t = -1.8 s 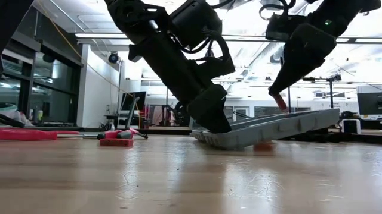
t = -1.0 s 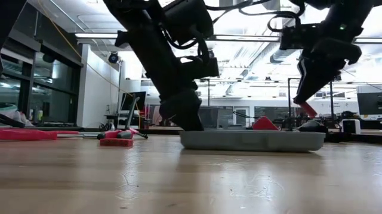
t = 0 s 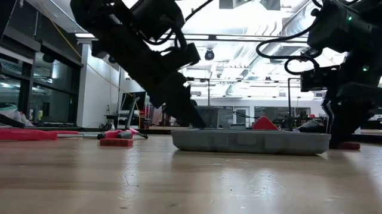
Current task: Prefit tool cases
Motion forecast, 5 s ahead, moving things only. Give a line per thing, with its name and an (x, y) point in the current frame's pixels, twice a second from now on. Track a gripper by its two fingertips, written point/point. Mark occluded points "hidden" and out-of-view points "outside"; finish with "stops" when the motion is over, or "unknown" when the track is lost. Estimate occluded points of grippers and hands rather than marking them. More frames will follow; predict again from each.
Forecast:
gray plastic tool case: (251, 141) (251, 141) (251, 141) (251, 141) (255, 141) (267, 142) (271, 142) (272, 142) (271, 142) (272, 142) (275, 142)
red bit holder: (347, 146) (325, 127) (275, 103) (252, 114) (249, 127) hidden hidden hidden hidden hidden hidden
robot's left gripper: (201, 120)/(205, 124) (201, 115)/(206, 118) (199, 115)/(204, 119) (199, 115)/(204, 119) (202, 112)/(208, 115) (208, 107)/(214, 109) (208, 107)/(214, 109) (228, 96)/(233, 94) (251, 111)/(252, 111) (251, 123)/(251, 123) (254, 133)/(254, 133)
robot's right gripper: (331, 146)/(330, 145) (312, 125)/(311, 126) (264, 97)/(264, 99) (243, 107)/(242, 110) (243, 127)/(243, 129) (254, 139)/(254, 139) (257, 140)/(256, 141) (256, 139)/(256, 141) (254, 138)/(253, 139) (254, 138)/(253, 139) (262, 143)/(260, 144)

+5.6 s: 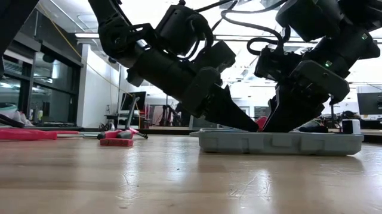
robot's left gripper: (258, 126)/(258, 126) (253, 135)/(253, 135) (251, 133)/(251, 133) (251, 117)/(251, 117) (259, 116)/(259, 116) (271, 127)/(271, 127) (272, 147)/(272, 147) (271, 149)/(271, 149) (271, 149)/(271, 149) (273, 141)/(273, 141) (262, 131)/(262, 131)
robot's right gripper: (263, 142)/(261, 142) (264, 143)/(261, 143) (265, 143)/(262, 144) (265, 144)/(262, 144) (265, 144)/(263, 144) (267, 145)/(264, 145) (269, 145)/(265, 145) (275, 107)/(272, 111) (290, 132)/(289, 132) (293, 140)/(293, 140) (294, 141)/(294, 141)

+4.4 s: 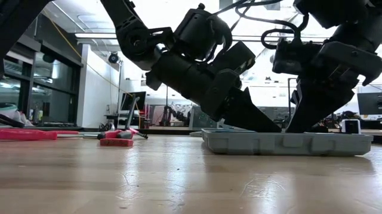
gray plastic tool case: (285, 143) (279, 143) (280, 143) (272, 143) (264, 144) (259, 144) (263, 144) (264, 144) (263, 144) (261, 144) (259, 144)
robot's left gripper: (272, 147)/(272, 147) (263, 130)/(263, 130) (258, 133)/(258, 133) (259, 135)/(259, 135) (259, 135)/(259, 135) (259, 135)/(259, 135) (262, 131)/(262, 131) (265, 135)/(265, 135) (269, 130)/(269, 130) stops
robot's right gripper: (291, 138)/(291, 138) (294, 141)/(294, 141) (295, 141)/(295, 141) (295, 141)/(295, 141) (287, 137)/(287, 137) (293, 136)/(293, 136) (306, 123)/(306, 123) (307, 139)/(307, 139) (308, 137)/(308, 137) (288, 121)/(288, 121) (281, 133)/(281, 133)

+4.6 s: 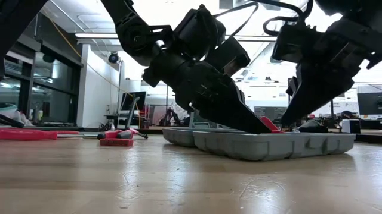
gray plastic tool case: (260, 144) (258, 144) (256, 144) (254, 144) (251, 144) (251, 144) (248, 143) (243, 143) (241, 143) (241, 143) (255, 142)
robot's left gripper: (269, 131)/(269, 131) (268, 132)/(268, 132) (268, 132)/(268, 132) (268, 116)/(268, 116) (263, 125)/(263, 125) (261, 146)/(261, 146) (264, 136)/(264, 136) (242, 129)/(242, 129) (189, 117)/(189, 117) (152, 138)/(152, 138) (179, 143)/(179, 143)
robot's right gripper: (286, 122)/(286, 122) (281, 136)/(281, 136) (286, 141)/(286, 141) (283, 158)/(283, 158) (283, 158)/(283, 158) (283, 159)/(283, 159) (282, 140)/(282, 140) (283, 129)/(283, 129) (289, 134)/(289, 134) (284, 131)/(284, 131) (280, 138)/(280, 138)

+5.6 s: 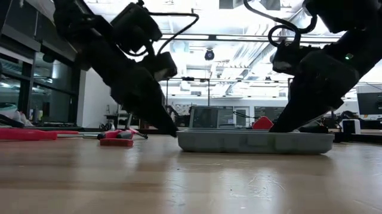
red bit holder: (116, 143) (116, 143) (116, 143) (116, 143) (120, 143) (127, 142) (131, 142) stops
robot's left gripper: (179, 133)/(179, 133) (130, 124)/(130, 124) (125, 130)/(117, 129) (120, 145)/(110, 146) (117, 146)/(113, 147) (129, 136)/(128, 136) (134, 129)/(133, 129) (141, 138)/(135, 134) (139, 160)/(129, 159) (139, 161)/(128, 163) (139, 160)/(136, 160)

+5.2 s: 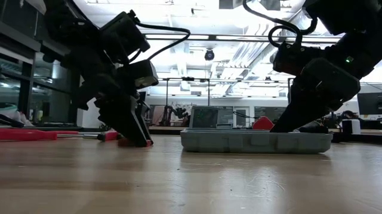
gray plastic tool case: (256, 141) (256, 141) (255, 141) (251, 141) (232, 140) (227, 140) (224, 140) (223, 140) (220, 140) (218, 140) (215, 140)
red bit holder: (134, 143) (137, 137) (155, 119) (183, 93) (194, 95) (189, 118) hidden hidden hidden hidden hidden
robot's left gripper: (143, 153)/(140, 153) (152, 139)/(150, 139) (172, 119)/(172, 118) (197, 86)/(198, 84) (209, 92)/(211, 89) (201, 107)/(203, 105) (199, 132)/(201, 132) (190, 140)/(191, 139) (185, 145)/(186, 145) stops
robot's right gripper: (275, 135)/(275, 135) (273, 134)/(273, 134) (270, 131)/(270, 131) (260, 126)/(260, 126) (231, 137)/(231, 137) (227, 134)/(227, 134) (228, 136)/(228, 136) (228, 136)/(228, 136) (216, 121)/(216, 121) (194, 124)/(194, 124) (183, 131)/(183, 131)

